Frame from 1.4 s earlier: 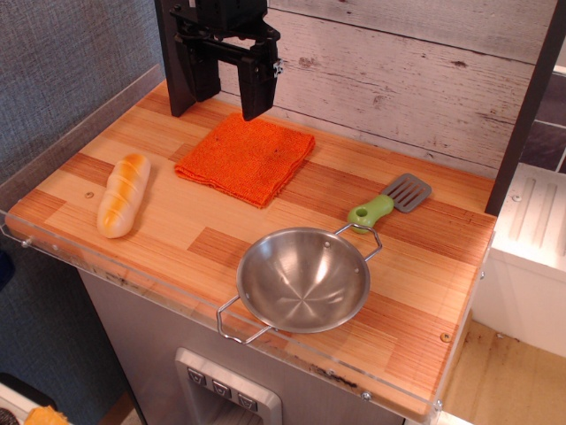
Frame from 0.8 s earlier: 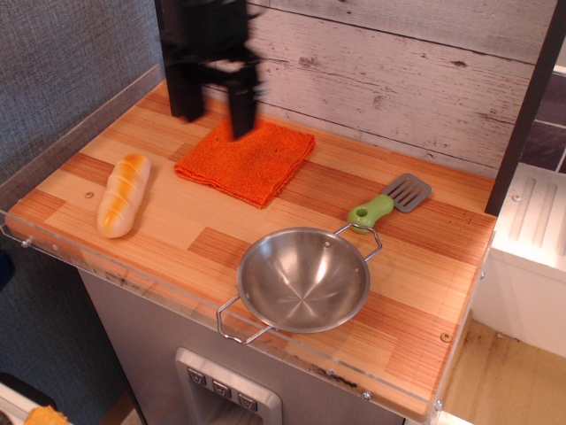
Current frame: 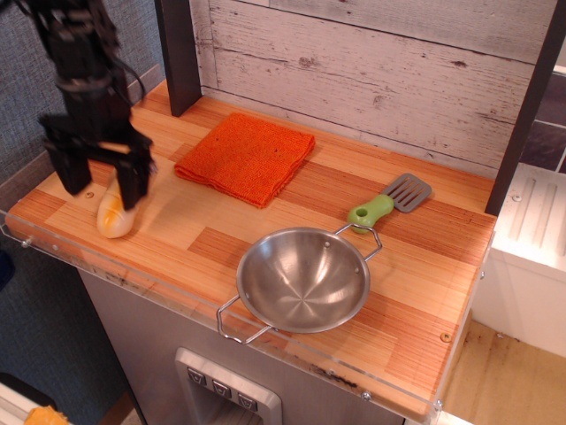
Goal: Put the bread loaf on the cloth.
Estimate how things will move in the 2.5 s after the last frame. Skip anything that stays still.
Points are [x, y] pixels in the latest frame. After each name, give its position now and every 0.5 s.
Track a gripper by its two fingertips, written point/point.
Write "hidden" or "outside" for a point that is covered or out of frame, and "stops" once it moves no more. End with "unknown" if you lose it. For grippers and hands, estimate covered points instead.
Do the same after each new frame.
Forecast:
toy bread loaf: [124, 195] [149, 161] [174, 127] [205, 104] [210, 139] [220, 161]
black robot gripper: [77, 192]/[132, 207] [111, 163]/[161, 179] [146, 135]/[190, 151] [184, 117]/[223, 132] [194, 132]/[241, 148] [190, 126]/[244, 145]

